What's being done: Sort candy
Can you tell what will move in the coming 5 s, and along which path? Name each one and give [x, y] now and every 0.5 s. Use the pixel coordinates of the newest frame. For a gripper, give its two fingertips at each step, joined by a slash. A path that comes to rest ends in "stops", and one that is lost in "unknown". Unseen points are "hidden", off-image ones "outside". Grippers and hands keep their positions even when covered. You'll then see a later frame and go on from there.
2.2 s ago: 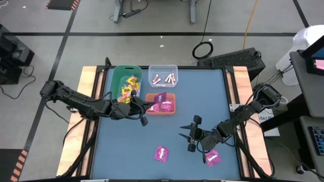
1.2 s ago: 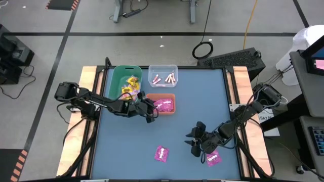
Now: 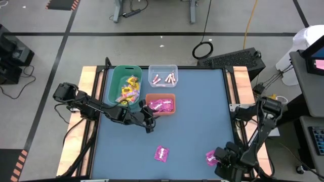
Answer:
pink candy packet: [213, 158] [208, 160] [206, 161] [205, 161] [205, 162] [204, 161] [195, 146] [190, 125] [185, 104] [183, 97] [182, 100]
robot's right gripper: [217, 163]/[221, 156] [214, 164]/[218, 157] [211, 163]/[214, 156] [210, 167]/[213, 158] [212, 166]/[213, 162] [211, 165]/[211, 165] [202, 152]/[202, 152] [190, 122]/[190, 122] [187, 101]/[187, 101] [187, 98]/[187, 98] [188, 105]/[188, 105]

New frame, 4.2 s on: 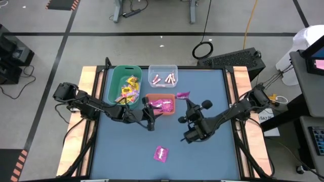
pink candy packet: [183, 96] [182, 98] [182, 101] [180, 105] [177, 112] [174, 131] [169, 136] [168, 124] [165, 101] [160, 104] [158, 105]
robot's left gripper: [162, 108]/[163, 114] [162, 108]/[163, 113] [162, 109]/[163, 114] [162, 109]/[163, 114] [162, 109]/[163, 114] [162, 109]/[163, 114] [162, 109]/[163, 114] [160, 109]/[161, 114] [157, 108]/[158, 114] [157, 110]/[158, 116] [158, 123]/[157, 129]
robot's right gripper: [187, 99]/[187, 99] [187, 99]/[187, 99] [188, 108]/[188, 108] [185, 107]/[185, 107] [184, 113]/[184, 113] [180, 133]/[180, 133] [176, 136]/[176, 136] [174, 121]/[174, 121] [171, 101]/[171, 101] [168, 103]/[168, 102] [169, 110]/[170, 106]

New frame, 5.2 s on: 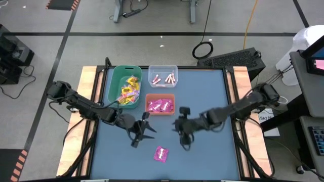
robot's left gripper: [156, 132]/[154, 138] [158, 143]/[154, 152] [155, 155]/[151, 165] [156, 154]/[153, 163] [157, 152]/[154, 161] [158, 150]/[156, 159] [159, 150]/[158, 153] stops
robot's right gripper: [172, 128]/[172, 123] [170, 150]/[171, 145] [166, 158]/[166, 153] [169, 165]/[169, 160] [169, 165]/[169, 160] [169, 165]/[169, 159] [170, 163]/[170, 158] [172, 159]/[173, 152] [169, 159]/[171, 150] [167, 156]/[168, 150] [166, 158]/[167, 153]

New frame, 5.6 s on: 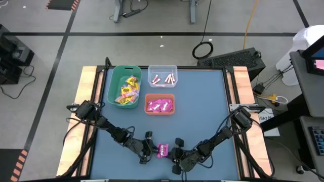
pink candy packet: [163, 150] [163, 150] [163, 150] [162, 150] [162, 149] [167, 144] [174, 133] [180, 125] [183, 125] [188, 131] [185, 133]
robot's left gripper: [159, 150]/[158, 153] [159, 150]/[159, 153] [159, 150]/[158, 153] [159, 150]/[158, 153] [159, 151]/[158, 154] [159, 149]/[158, 153] [161, 138]/[161, 141] [161, 130]/[161, 133] [162, 126]/[162, 129] stops
robot's right gripper: [165, 156]/[165, 154] [165, 156]/[165, 156] [165, 160]/[166, 154] [164, 157]/[164, 154] [164, 153]/[164, 153] [168, 150]/[168, 150] [173, 140]/[173, 140] [183, 132]/[183, 132] [185, 127]/[185, 127] stops

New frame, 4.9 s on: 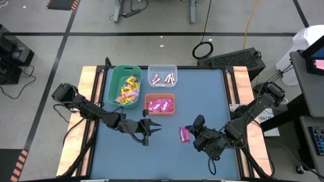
pink candy packet: [184, 134] [186, 128] [188, 121] [190, 116] [187, 114] [178, 96] [173, 104] [168, 105] [166, 105] [163, 105] [161, 105]
robot's left gripper: [161, 126]/[161, 129] [161, 126]/[161, 129] [161, 126]/[161, 129] [161, 126]/[161, 129] [161, 126]/[161, 129] [155, 123]/[155, 126] stops
robot's right gripper: [185, 127]/[185, 127] [184, 127]/[184, 127] [187, 112]/[187, 112] [191, 110]/[191, 110] [187, 112]/[187, 112] [178, 91]/[178, 91] [172, 99]/[172, 99] [167, 99]/[167, 99] [163, 101]/[163, 101] [163, 103]/[164, 102] [166, 104]/[169, 100]

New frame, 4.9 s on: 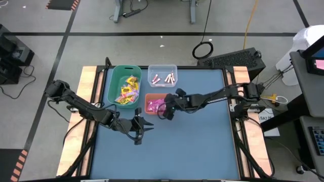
robot's left gripper: [154, 125]/[154, 128] [154, 126]/[154, 129] [154, 126]/[154, 126] [153, 120]/[153, 120] [149, 118]/[149, 119] [144, 117]/[144, 117] [136, 116]/[136, 117] [134, 113]/[134, 113] stops
robot's right gripper: [165, 104]/[167, 101] [172, 107]/[173, 103] [185, 127]/[185, 127] [197, 125]/[197, 125] [199, 124]/[199, 124] [199, 121]/[199, 121] [200, 120]/[200, 120] [201, 119]/[201, 119] [205, 116]/[205, 116] [205, 112]/[205, 112] [203, 109]/[203, 109]

